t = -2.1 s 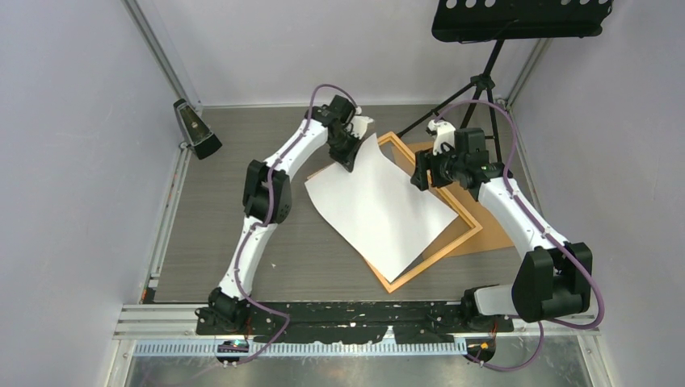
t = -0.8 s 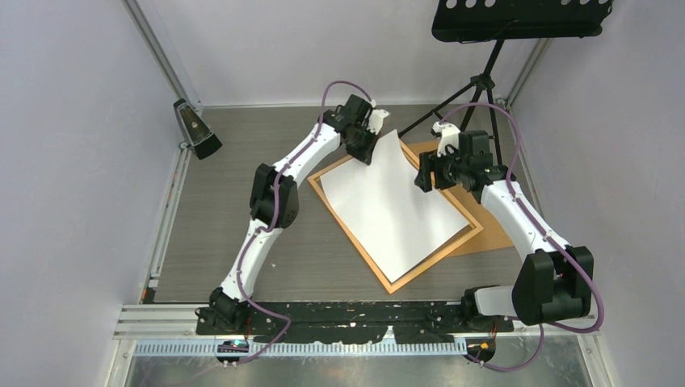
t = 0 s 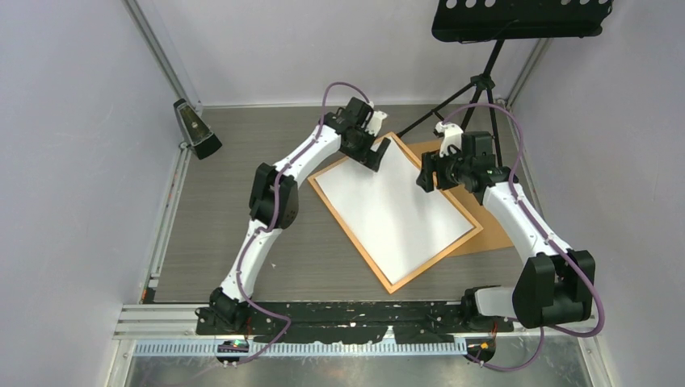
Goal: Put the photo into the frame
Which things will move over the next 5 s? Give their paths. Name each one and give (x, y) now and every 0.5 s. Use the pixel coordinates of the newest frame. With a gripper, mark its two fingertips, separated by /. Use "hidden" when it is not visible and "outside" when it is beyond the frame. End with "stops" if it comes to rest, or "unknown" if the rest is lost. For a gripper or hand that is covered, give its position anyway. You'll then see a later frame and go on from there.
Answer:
white photo sheet: (394, 207) (394, 207) (394, 207) (394, 207) (386, 211) (384, 212) (384, 212) (377, 211) (354, 209) (331, 207) (313, 207)
wooden picture frame: (394, 208) (394, 208) (394, 208) (394, 208) (386, 212) (384, 213) (384, 213) (377, 212) (354, 209) (331, 207) (313, 207)
brown backing board: (454, 199) (454, 199) (454, 199) (454, 199) (451, 199) (451, 199) (451, 199) (447, 199) (435, 198) (423, 198) (413, 198)
robot's left gripper: (357, 157)/(379, 169) (336, 152)/(360, 168) (320, 174)/(342, 193) (311, 174)/(334, 193) (296, 183)/(318, 201) (281, 210)/(306, 217) (299, 219)/(323, 216) (307, 216)/(331, 213) (292, 202)/(317, 201) (267, 199)/(294, 197) (267, 206)/(293, 205)
robot's right gripper: (418, 182)/(437, 176) (431, 182)/(451, 176) (440, 193)/(457, 186) (444, 197)/(455, 193) (432, 200)/(434, 199) (394, 194)/(401, 195) (419, 182)/(434, 177) (431, 198)/(441, 194) (421, 202)/(425, 202) (373, 204)/(380, 204) (369, 208)/(370, 208)

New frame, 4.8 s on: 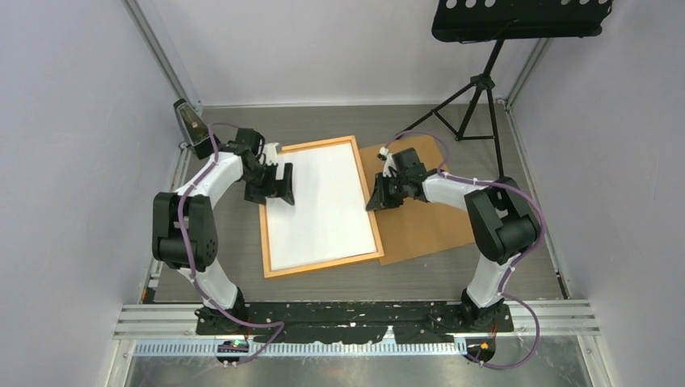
white photo sheet: (316, 205) (307, 210) (299, 214) (295, 212) (291, 210) stops
wooden picture frame: (316, 205) (307, 210) (299, 214) (295, 212) (291, 210) stops
brown backing board: (414, 198) (410, 197) (407, 197) (409, 197) (410, 198) (411, 198) (412, 198) (413, 198) (415, 195) (417, 190) (401, 182)
robot's left gripper: (267, 203)/(293, 202) (262, 203)/(288, 203) (255, 202)/(282, 202) (255, 205)/(281, 204) (294, 187)/(318, 190) (348, 187)/(372, 187) (357, 190)/(383, 188) (357, 199)/(383, 196) (362, 204)/(387, 198) (361, 207)/(387, 200) (362, 212)/(387, 205)
robot's right gripper: (369, 209)/(371, 209) (365, 207)/(368, 206) (352, 204)/(355, 203) (337, 203)/(349, 202) (361, 180)/(379, 171) (427, 186)/(448, 182) (447, 198)/(467, 197) (448, 193)/(465, 193) (448, 188)/(457, 188) (452, 170)/(458, 169) (420, 156)/(425, 152)

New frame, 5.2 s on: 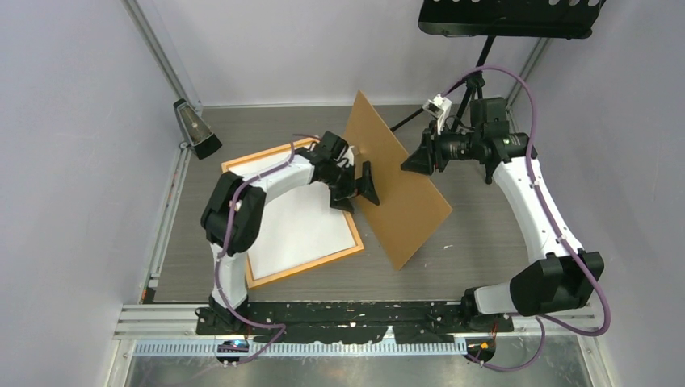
brown backing board: (390, 183) (375, 186) (369, 186) (360, 191) (353, 201) (348, 211) (343, 222) (330, 216) (316, 209) (302, 202) (284, 208)
robot's left gripper: (354, 210)/(378, 202) (318, 182)/(339, 173) (320, 156)/(339, 143) (337, 161)/(355, 143) (325, 166)/(343, 149) (299, 179)/(316, 165) (300, 191)/(306, 186) (313, 189)/(314, 189) (294, 177)/(294, 177) (258, 173)/(258, 173) (225, 191)/(225, 191)
robot's right gripper: (401, 168)/(405, 163) (386, 173)/(391, 167) (370, 176)/(378, 166) (354, 189)/(361, 175) (342, 198)/(347, 183) (324, 204)/(326, 192) (323, 204)/(326, 191) (359, 198)/(366, 190) (373, 191)/(383, 184) stops

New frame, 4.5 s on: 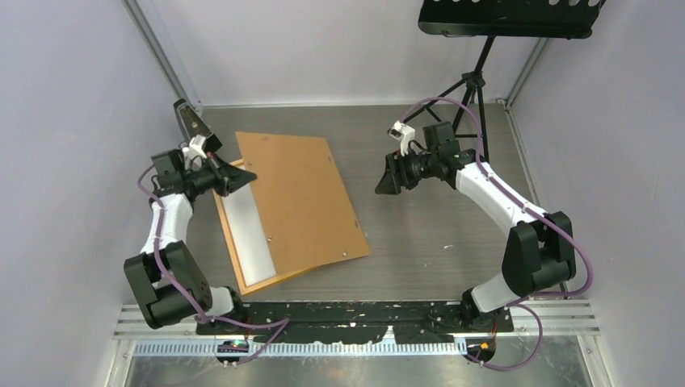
brown backing board: (301, 201) (283, 209) (275, 211) (274, 210) (274, 207) (274, 207) (273, 206) (272, 205) (274, 207) (276, 209) (278, 214)
robot's left gripper: (255, 175)/(255, 175) (224, 192)/(224, 192) (219, 194)/(219, 194) (219, 192)/(219, 192) (221, 186)/(221, 186) (223, 188)/(223, 188) (221, 186)/(221, 186) (218, 185)/(218, 185) (221, 190)/(221, 190) (222, 193)/(223, 192) (217, 208)/(228, 195)

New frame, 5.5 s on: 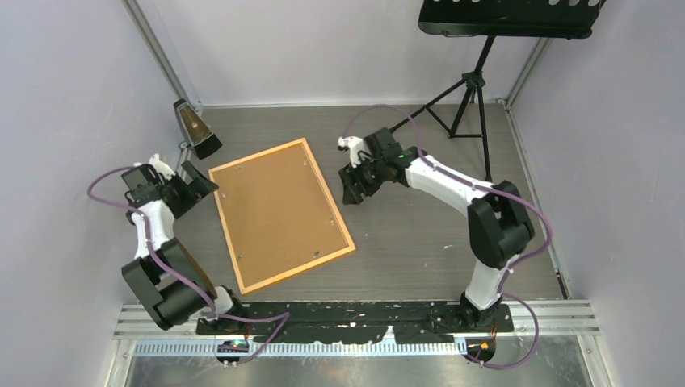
wooden picture frame: (278, 214) (278, 214) (281, 214) (335, 207) (348, 204) stops
brown backing board: (278, 214) (278, 214) (281, 214) (335, 207) (348, 204) stops
robot's left gripper: (194, 203)/(216, 186) (185, 198)/(211, 185) (195, 204)/(220, 192) (229, 189)/(255, 188) (273, 156)/(299, 161) (268, 163)/(294, 170) (267, 174)/(293, 185) (270, 168)/(293, 180) (273, 169)/(297, 183) (285, 186)/(312, 190) (297, 187)/(323, 188)
robot's right gripper: (345, 202)/(356, 192) (327, 203)/(338, 193) (333, 196)/(335, 196) (391, 200)/(394, 200) (396, 203)/(408, 203) (392, 193)/(404, 191) stops

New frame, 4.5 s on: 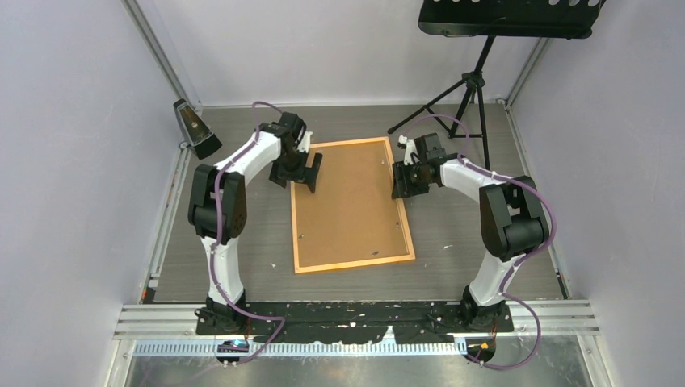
robot's left gripper: (287, 186)/(314, 190) (297, 187)/(323, 189) (296, 189)/(323, 190) (296, 189)/(323, 190) (307, 193)/(333, 195) (296, 186)/(323, 190) (283, 180)/(309, 187) (288, 197)/(304, 199) (296, 199)/(297, 199) stops
robot's right gripper: (393, 197)/(405, 195) (393, 197)/(405, 195) (393, 198)/(405, 196) (393, 199)/(405, 197) (389, 199)/(401, 197) (389, 199)/(401, 197) (388, 191)/(399, 189) (386, 180)/(397, 178) (385, 171)/(396, 170) (383, 168)/(394, 167) (393, 166)/(405, 164)

